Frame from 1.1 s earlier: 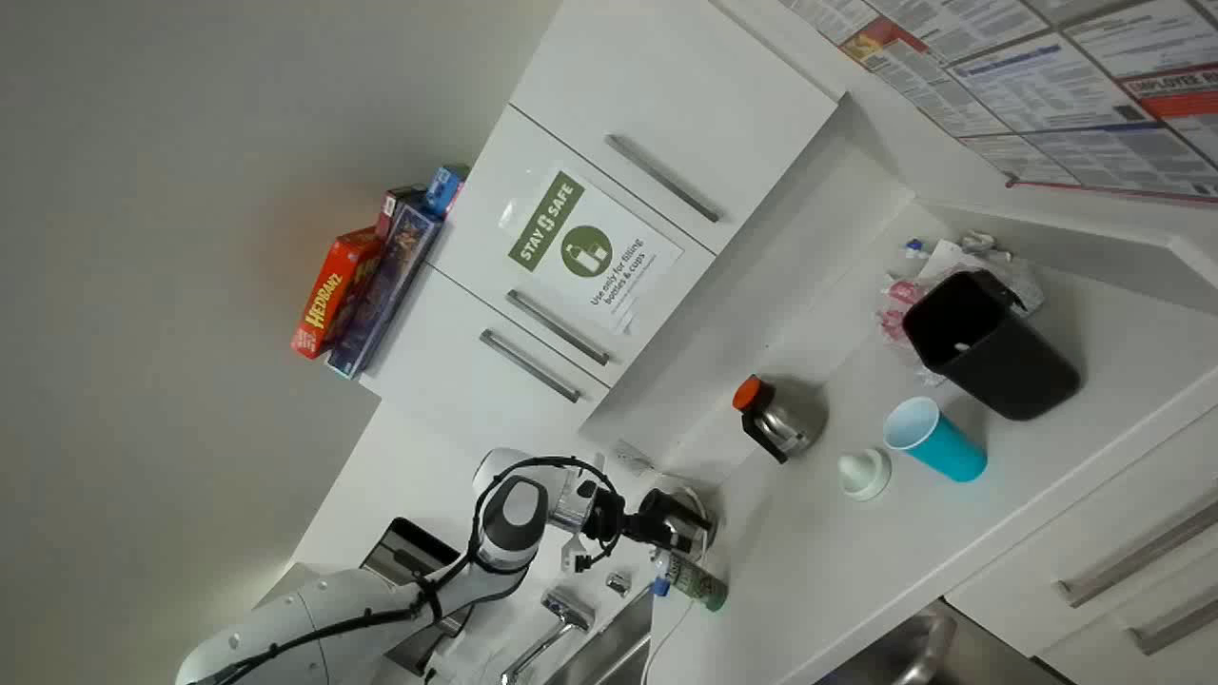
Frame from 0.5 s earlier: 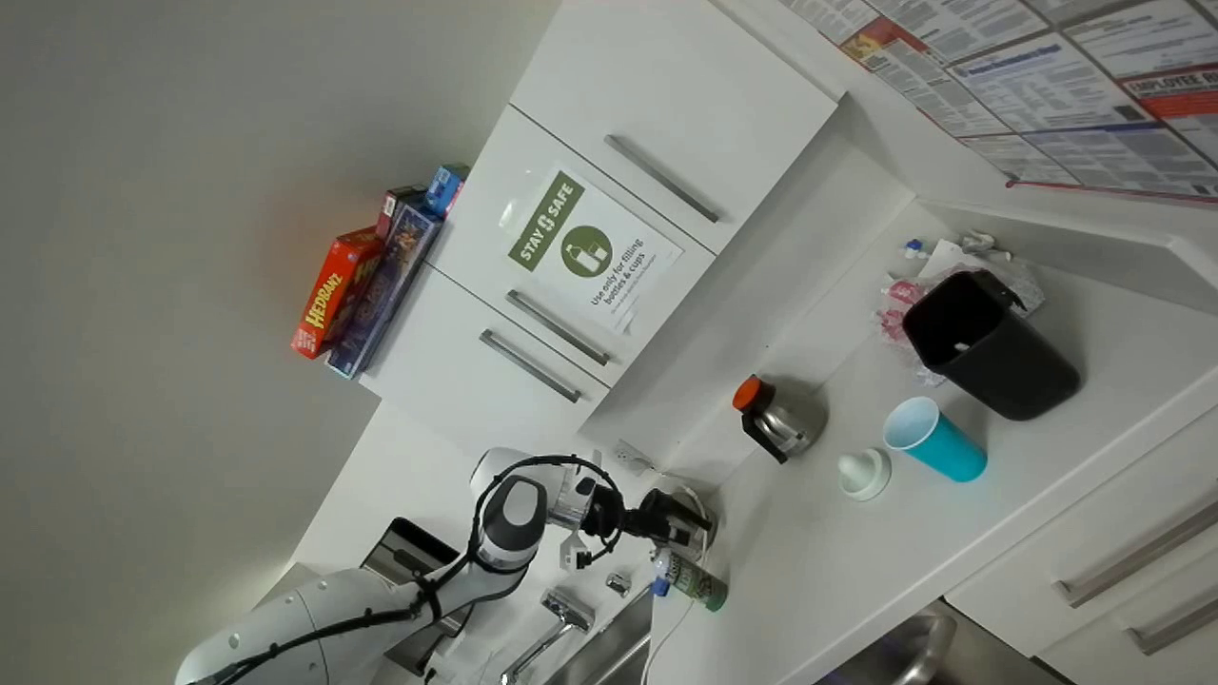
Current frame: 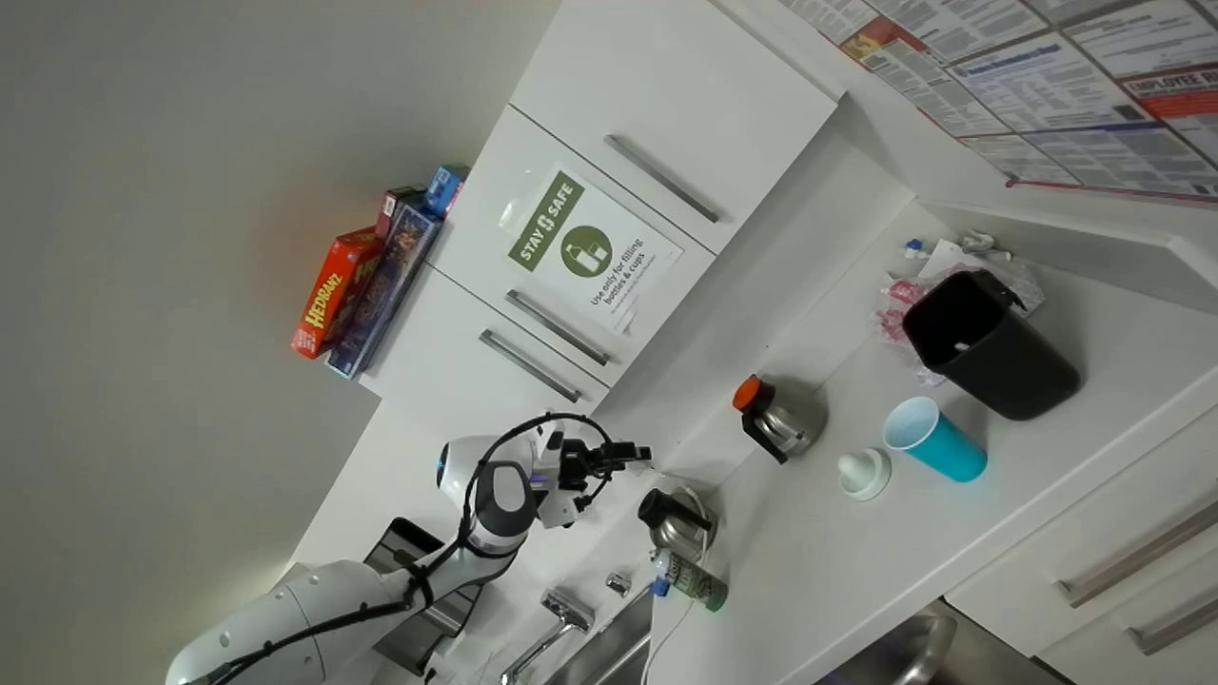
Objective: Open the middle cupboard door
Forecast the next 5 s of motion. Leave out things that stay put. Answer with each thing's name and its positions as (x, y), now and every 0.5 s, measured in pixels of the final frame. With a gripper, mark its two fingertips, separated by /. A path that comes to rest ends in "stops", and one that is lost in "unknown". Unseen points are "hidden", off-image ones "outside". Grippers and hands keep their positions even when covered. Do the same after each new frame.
gripper: (648, 455)/(625, 466) (600, 395)/(578, 421) (597, 391)/(575, 417) (595, 359)/(573, 384) (579, 338)/(555, 361) (570, 322)/(556, 337) (565, 326)/(560, 331) (563, 329)/(558, 334) (562, 333)/(555, 340) (574, 319)/(566, 327) (577, 315)/(569, 324)

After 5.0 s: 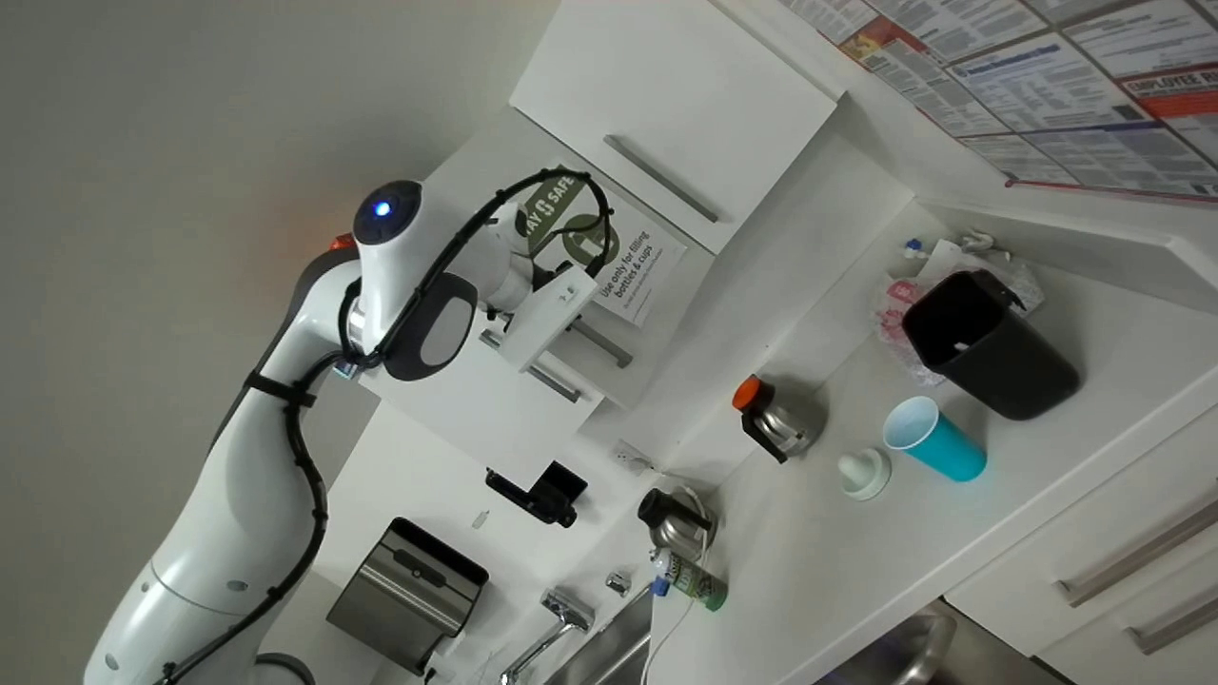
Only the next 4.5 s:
white cupboard door with green sign: (556, 251) (557, 248) (558, 246) (556, 252) (556, 253) (556, 252) (570, 226) (597, 180) (616, 150) (599, 171)
gripper: (577, 315)/(569, 324) (582, 289)/(556, 308) (573, 243)/(535, 275) (551, 266)/(524, 294) (546, 275)/(522, 300) (545, 278)/(522, 303) (542, 353)/(522, 377) (560, 411)/(543, 436) (616, 449)/(596, 471) (641, 461)/(618, 482)

